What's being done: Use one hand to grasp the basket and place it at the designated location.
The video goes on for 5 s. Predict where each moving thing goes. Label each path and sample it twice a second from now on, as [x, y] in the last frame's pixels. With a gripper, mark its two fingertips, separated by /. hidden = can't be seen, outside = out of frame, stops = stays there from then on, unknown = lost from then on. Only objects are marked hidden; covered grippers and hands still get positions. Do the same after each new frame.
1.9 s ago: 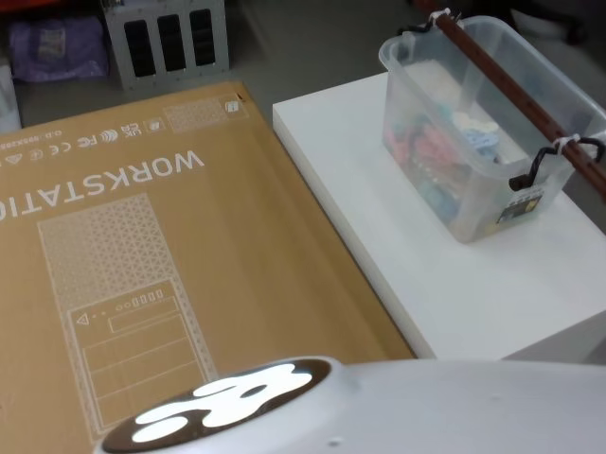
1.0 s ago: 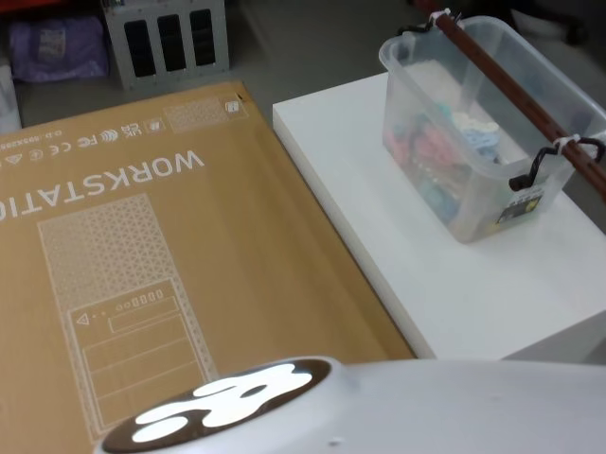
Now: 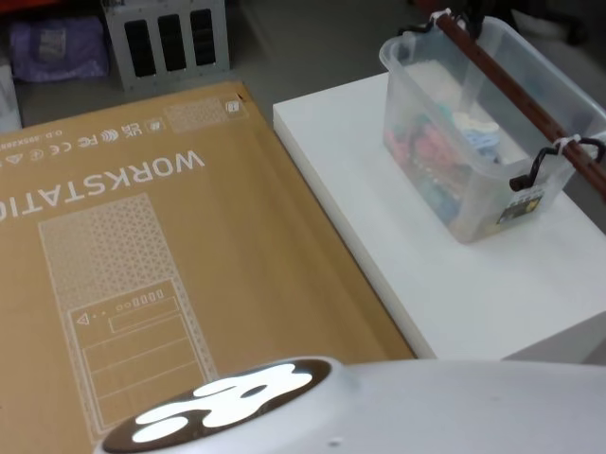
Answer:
clear plastic basket with wooden handle: [485, 128] [485, 128] [485, 128] [485, 128] [487, 128] [489, 128] [487, 129] [482, 131] [482, 131] [460, 121] [450, 92]
black robot gripper: [472, 36]/[530, 13] [469, 57]/[527, 37] [467, 78]/[523, 61] [466, 93]/[521, 76] [465, 98]/[522, 79] [465, 104]/[522, 82] [472, 103]/[516, 85] [484, 99]/[504, 87] [484, 99]/[504, 87] [457, 92]/[477, 79] [447, 59]/[467, 47]

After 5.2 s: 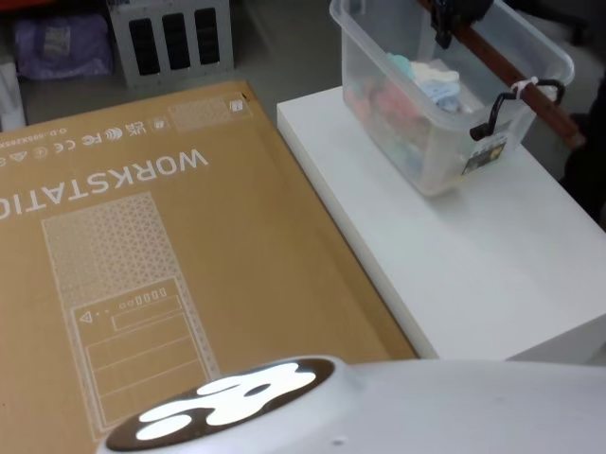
clear plastic basket with wooden handle: [446, 80] [447, 52] [436, 41] [415, 41] [391, 42] [353, 50] [307, 62] [264, 74] [238, 85] [207, 96] [180, 121]
black robot gripper: [443, 45]/[463, 34] outside outside outside outside outside outside [269, 21]/[280, 4] [242, 39]/[251, 20] [211, 59]/[216, 37] [185, 88]/[186, 65]

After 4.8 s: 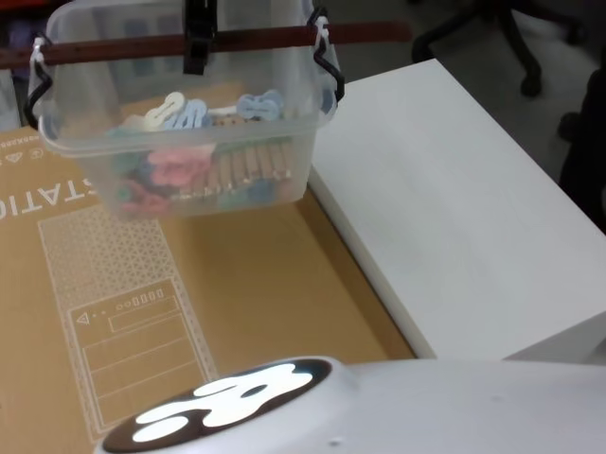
clear plastic basket with wooden handle: [189, 106] [170, 142] [161, 178] [174, 198] [189, 217] [204, 237] [209, 244] stops
black robot gripper: [193, 73]/[197, 49] [174, 112]/[173, 88] [165, 149]/[163, 127] [176, 167]/[173, 146] [192, 189]/[188, 167] [210, 211]/[206, 189] [220, 220]/[214, 197] [225, 224]/[215, 196] [227, 229]/[213, 191] [230, 235]/[211, 184] [234, 221]/[214, 172]

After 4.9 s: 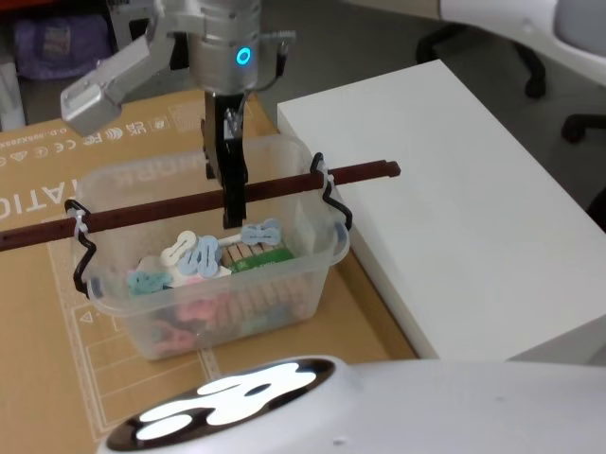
black robot gripper: [233, 226]/[214, 177] [237, 202]/[215, 150] [234, 186]/[213, 130] [230, 169]/[210, 110] [228, 158]/[208, 96] [228, 155]/[208, 92] [228, 159]/[209, 98] [226, 173]/[207, 116] [222, 192]/[204, 138] [224, 209]/[205, 158] [227, 217]/[206, 164]

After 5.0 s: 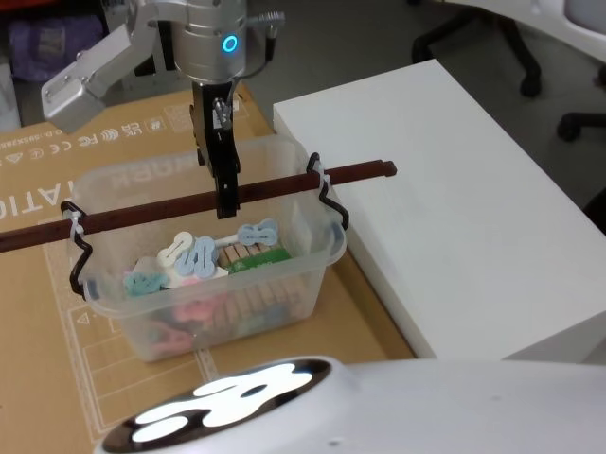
clear plastic basket with wooden handle: [208, 246] [208, 246] [208, 246] [208, 246] [208, 246] [208, 246] [208, 246] [208, 246] [208, 246] [213, 222] [219, 190]
black robot gripper: [227, 217]/[206, 164] [228, 228]/[207, 177] [230, 239]/[209, 189] [232, 244]/[210, 194] [233, 248]/[212, 197] [233, 247]/[213, 200] [231, 241]/[215, 203] [227, 230]/[221, 209] [227, 230]/[221, 209] [226, 209]/[222, 189] [229, 180]/[226, 158]

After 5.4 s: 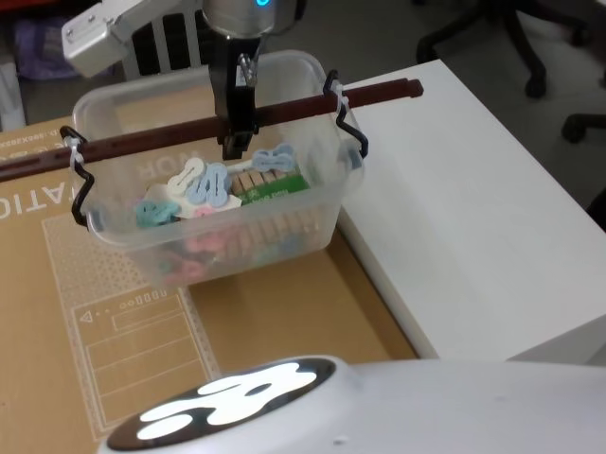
clear plastic basket with wooden handle: [223, 168] [237, 137] [251, 105] [286, 97] [327, 96] [367, 94] [398, 97] [428, 102] [452, 107] [470, 112] [488, 116]
black robot gripper: [232, 158]/[230, 136] [244, 121]/[244, 99] [255, 84]/[259, 61] [289, 73]/[296, 51] [329, 68]/[339, 48] [368, 62]/[382, 44] [396, 63]/[412, 46] [422, 64]/[438, 48] [445, 68]/[462, 53] [463, 74]/[481, 59] [482, 79]/[500, 66]

